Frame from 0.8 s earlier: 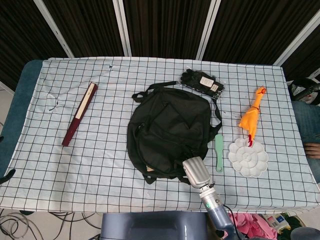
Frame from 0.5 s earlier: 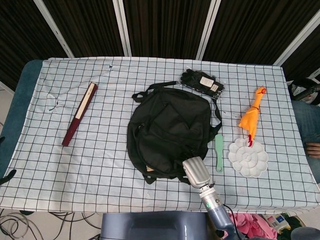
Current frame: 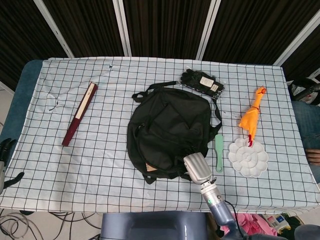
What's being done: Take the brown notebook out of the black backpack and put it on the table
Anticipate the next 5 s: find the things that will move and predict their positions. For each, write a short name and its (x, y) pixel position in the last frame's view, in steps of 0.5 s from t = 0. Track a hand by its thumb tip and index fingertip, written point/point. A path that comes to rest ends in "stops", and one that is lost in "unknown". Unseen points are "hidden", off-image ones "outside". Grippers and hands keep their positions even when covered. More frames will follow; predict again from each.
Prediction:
brown spiral notebook: (160, 148) (160, 148) (160, 148) (160, 148) (160, 148) (160, 148) (160, 148) (161, 147) (162, 142) (163, 139) (164, 136)
left robot hand: (23, 173)/(15, 140) (52, 173)/(53, 142) (84, 169)/(94, 142) (116, 162)/(128, 142) (135, 160)/(147, 145) (143, 158)/(154, 148) (146, 156)/(155, 149) (150, 153)/(155, 151) (152, 148)/(154, 149) (150, 143)/(150, 144) (150, 136)/(151, 136)
right robot hand: (178, 157)/(186, 146) (183, 131)/(189, 120) (191, 112)/(196, 102) (197, 105)/(203, 95) (201, 103)/(206, 94) (202, 103)/(208, 94) stops

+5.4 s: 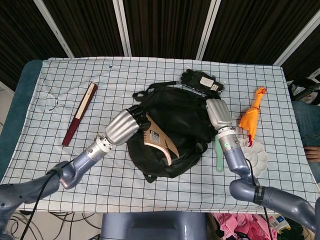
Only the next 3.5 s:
brown spiral notebook: (158, 135) (128, 104) (105, 85) (121, 87) (144, 103) (145, 127) (134, 136) (134, 136)
left robot hand: (146, 128)/(147, 128) (109, 111)/(110, 105) (89, 93)/(88, 89) (108, 92)/(107, 88) (132, 106)/(132, 103) (124, 131)/(129, 123) (89, 145)/(97, 128) (54, 152)/(57, 130)
right robot hand: (204, 103)/(209, 93) (201, 117)/(203, 106) (200, 155)/(195, 138) (226, 159)/(219, 130) (240, 137)/(240, 106) (241, 132)/(244, 100) (244, 137)/(247, 105) (253, 148)/(256, 115)

